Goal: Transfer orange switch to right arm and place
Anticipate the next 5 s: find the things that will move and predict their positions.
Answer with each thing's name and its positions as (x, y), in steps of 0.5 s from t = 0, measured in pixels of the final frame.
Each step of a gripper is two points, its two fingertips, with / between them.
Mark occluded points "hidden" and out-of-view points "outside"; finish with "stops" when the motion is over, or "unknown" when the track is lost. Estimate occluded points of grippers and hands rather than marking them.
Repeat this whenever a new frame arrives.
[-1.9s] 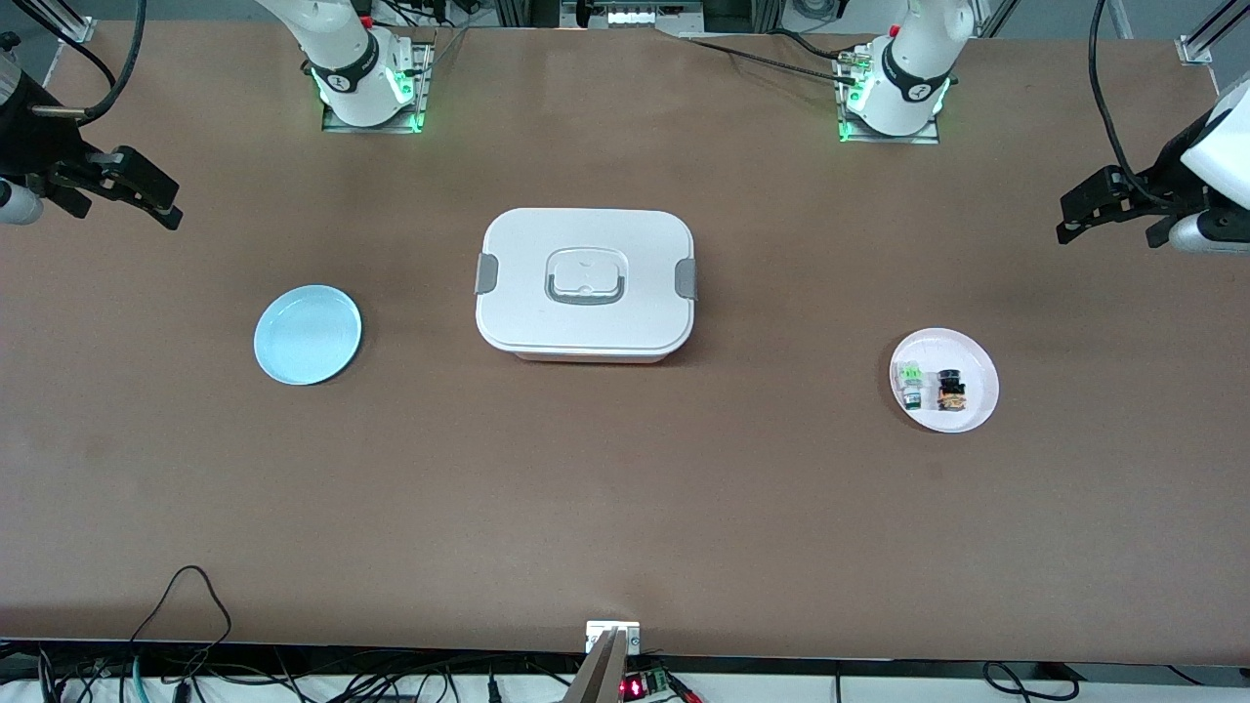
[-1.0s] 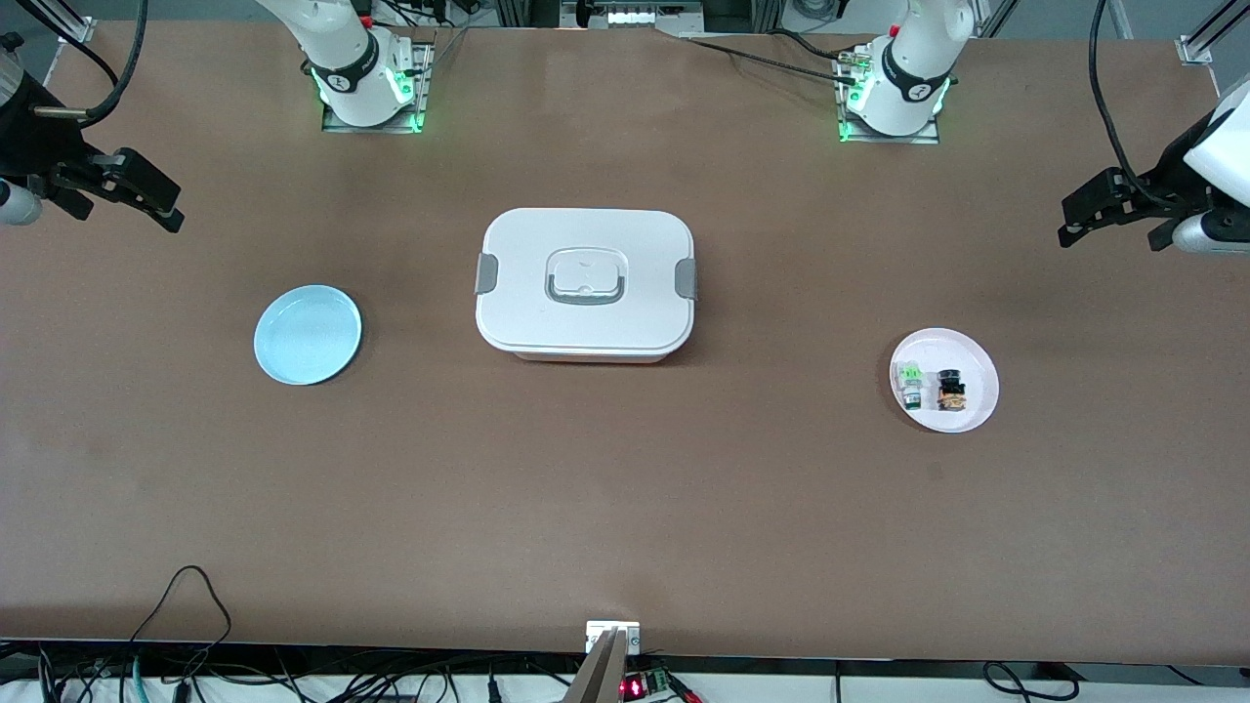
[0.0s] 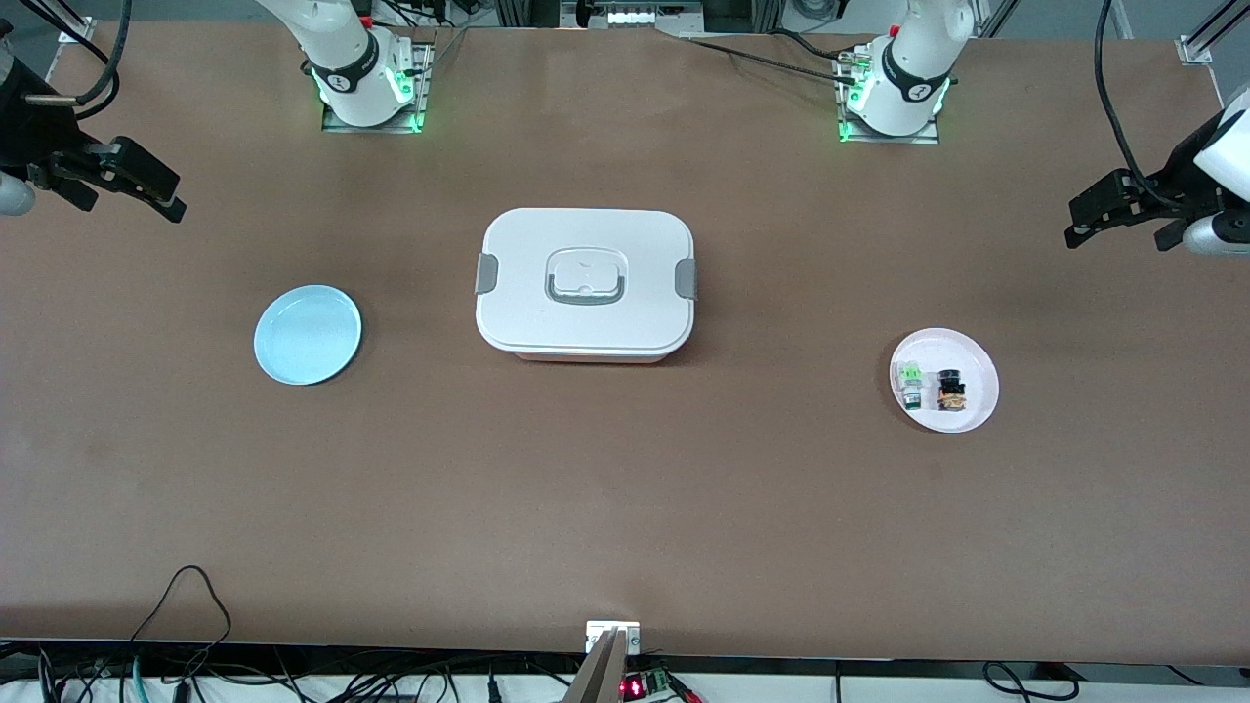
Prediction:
orange and black switch: (951, 391) (951, 391) (951, 391) (951, 391) (951, 391) (951, 391) (951, 391) (951, 391) (951, 391) (901, 361) (770, 304)
robot's left gripper: (1071, 241)/(1154, 244) (1062, 249)/(1144, 253) (1019, 271)/(1092, 277) (1014, 323)/(1070, 355) (984, 341)/(1019, 389) (965, 352)/(978, 404) (952, 360)/(958, 411) (948, 365)/(954, 414) (947, 376)/(953, 414) (899, 344)/(905, 385) (768, 286)/(767, 336)
robot's right gripper: (93, 202)/(175, 213) (91, 201)/(173, 212) (88, 202)/(170, 213) (92, 200)/(173, 212) (99, 199)/(180, 211) (108, 205)/(188, 217) (111, 206)/(190, 218) (110, 206)/(189, 218) (132, 205)/(207, 214) (235, 181)/(280, 171) (292, 167)/(298, 146)

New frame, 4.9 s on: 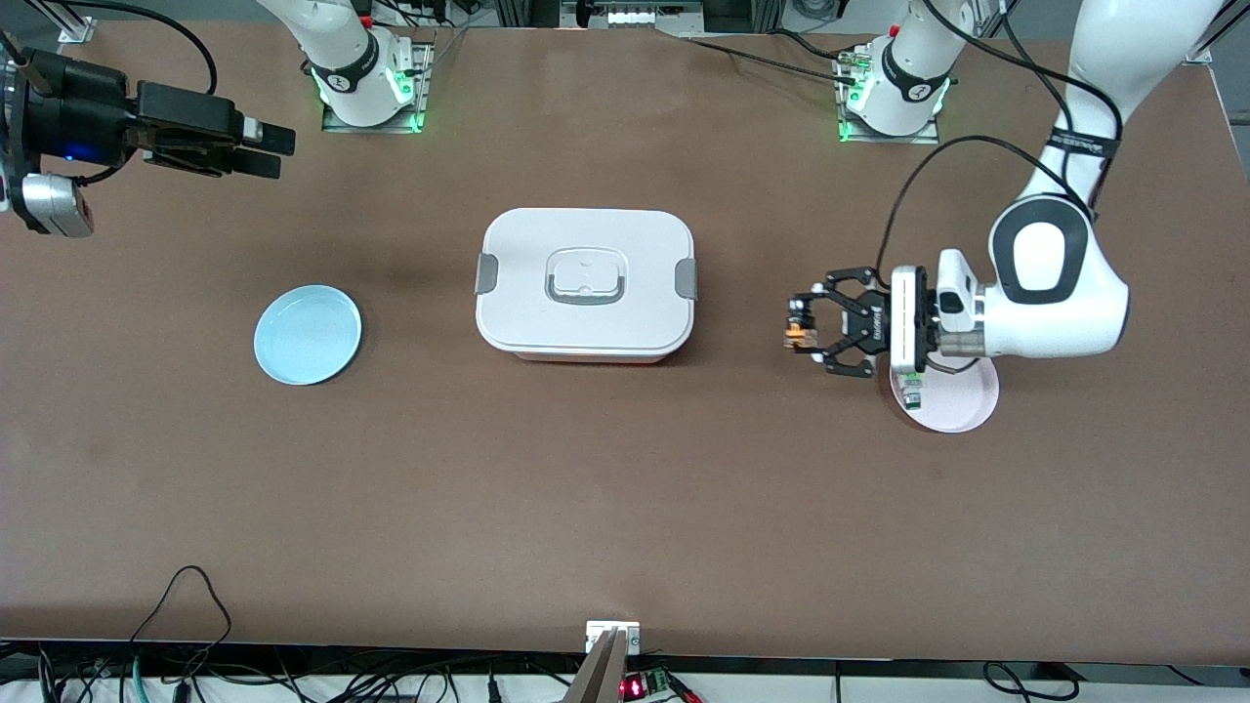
orange and black switch: (799, 324) (659, 223) (547, 147) (491, 108) (486, 103) (486, 103) (486, 103) (486, 103) (485, 103) (478, 117) (429, 170)
robot's left gripper: (793, 300)/(793, 347) (652, 189)/(645, 252) (515, 107)/(517, 177) (484, 77)/(489, 150) (476, 67)/(482, 141) (476, 68)/(481, 141) (476, 68)/(482, 142) (476, 68)/(482, 141) (489, 54)/(498, 154) (640, 217)/(662, 308) (820, 352)/(857, 425)
robot's right gripper: (283, 167)/(298, 146) (311, 165)/(289, 147) (361, 174)/(340, 161) (445, 172)/(439, 166) (478, 139)/(467, 135) (514, 115)/(506, 120) (524, 113)/(521, 117) (524, 113)/(521, 117) (524, 112)/(521, 117) (517, 121)/(518, 121) (458, 191)/(475, 179)

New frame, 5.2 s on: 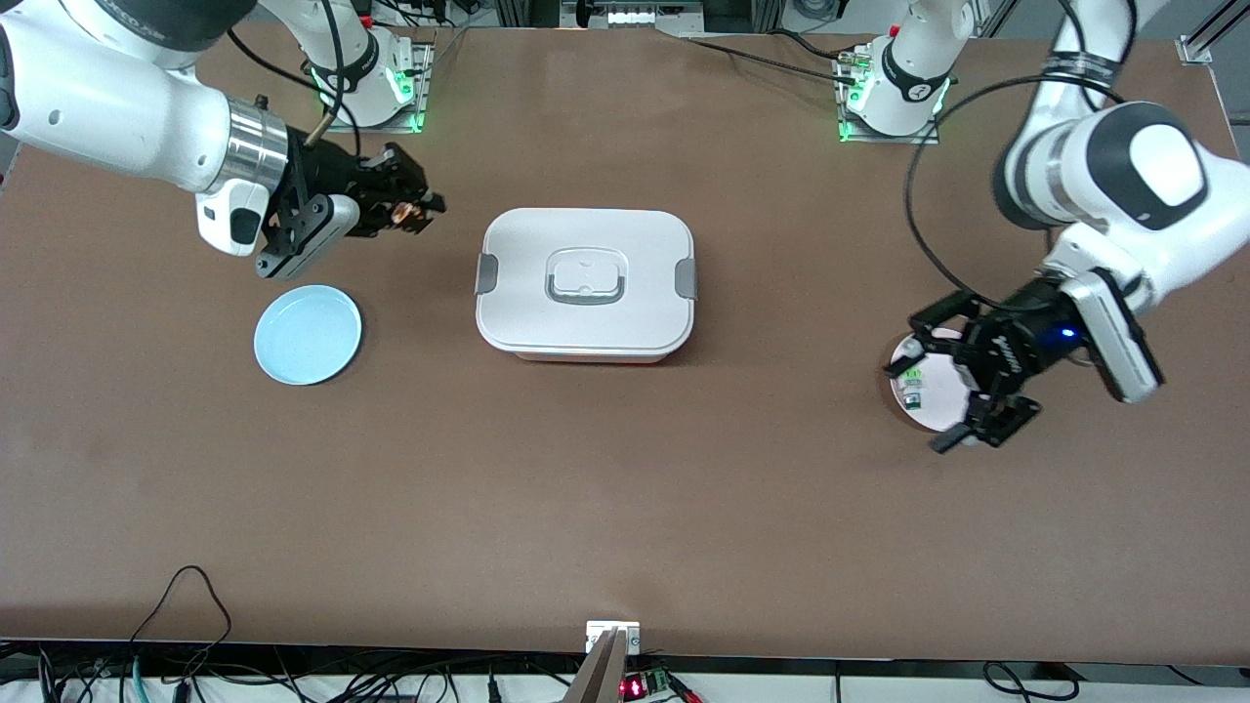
orange and black switch: (402, 197) (335, 246) (272, 304) (285, 322) (296, 336) stops
robot's left gripper: (890, 379)/(932, 448) (1002, 367)/(1057, 429) (1042, 305)/(1108, 349) (1029, 259)/(1107, 277) (1066, 259)/(1147, 267) (1062, 262)/(1142, 265) (1061, 266)/(1141, 270) (1079, 270)/(1159, 271) (1075, 281)/(1153, 282) stops
robot's right gripper: (419, 222)/(439, 205) (329, 269)/(349, 248) (272, 316)/(284, 292) (284, 333)/(292, 312) (297, 348)/(305, 328) (299, 356)/(310, 330) (271, 361)/(302, 314) (217, 347)/(272, 312) (151, 271)/(228, 258) (80, 251)/(164, 251) (97, 241)/(176, 244)

